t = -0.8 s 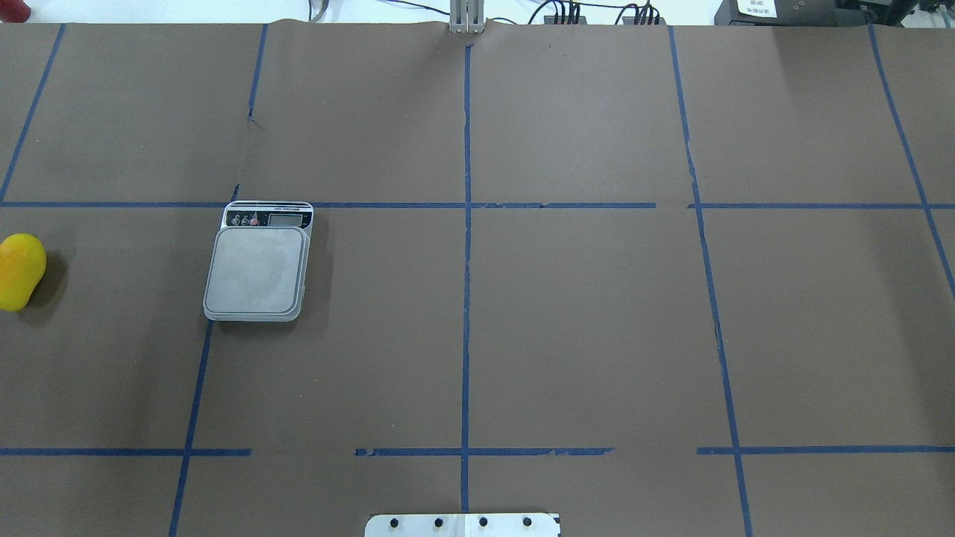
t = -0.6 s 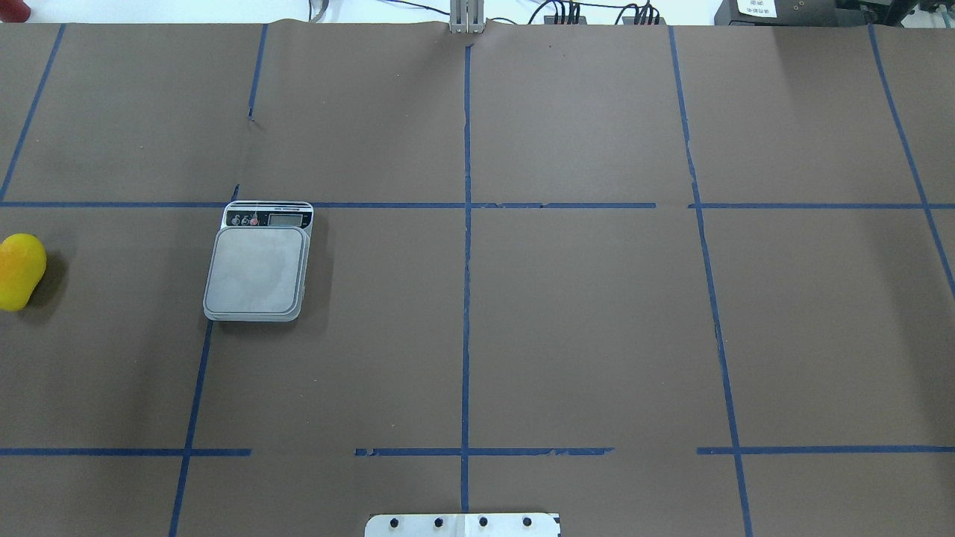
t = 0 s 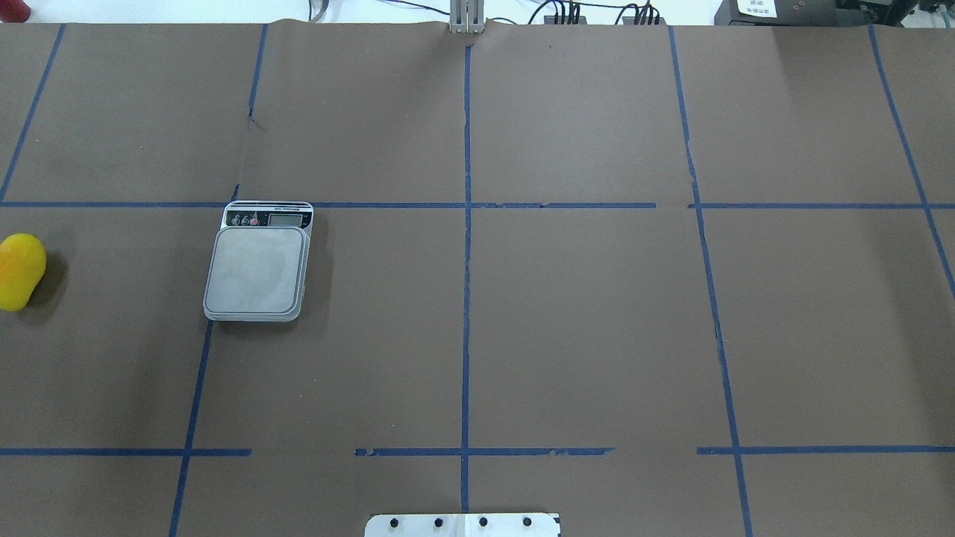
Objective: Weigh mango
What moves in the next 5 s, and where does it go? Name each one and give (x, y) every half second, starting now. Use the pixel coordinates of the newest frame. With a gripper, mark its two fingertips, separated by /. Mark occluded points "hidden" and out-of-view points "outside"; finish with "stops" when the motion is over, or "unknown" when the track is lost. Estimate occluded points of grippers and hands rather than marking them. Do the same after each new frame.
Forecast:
yellow mango: (19, 272) (19, 272) (19, 272) (19, 272) (19, 272) (22, 274) (40, 261) (156, 249) (235, 259) (242, 255) (242, 252)
black robot gripper: outside outside outside (11, 247)/(0, 255) (30, 266)/(0, 273) (41, 279)/(0, 279) (60, 268)/(14, 264) (179, 252)/(133, 252) (256, 261)/(211, 262) (263, 257)/(218, 258) (265, 254)/(218, 257)

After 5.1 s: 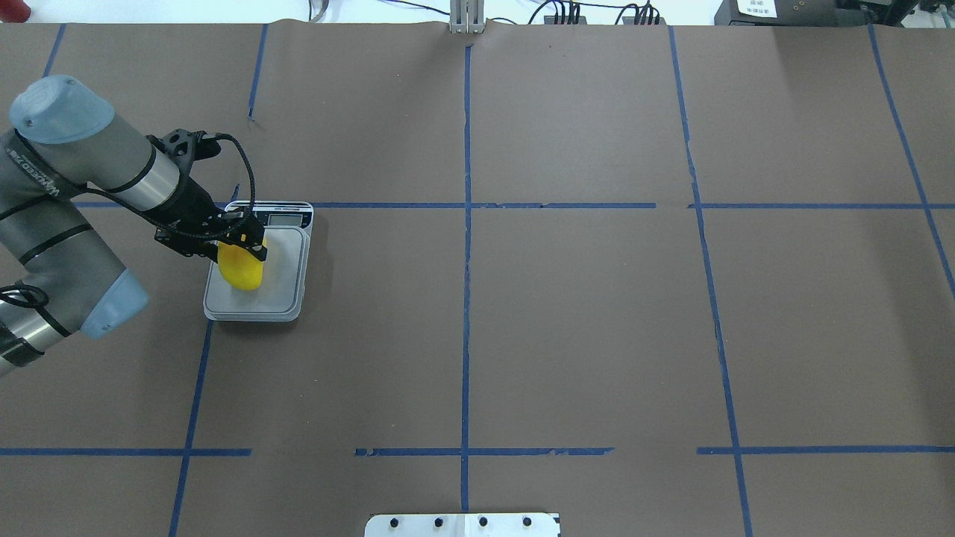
black robot gripper: (266, 254)/(218, 257) (250, 245)/(195, 254) (127, 231)/(72, 236) outside outside outside outside outside outside outside outside

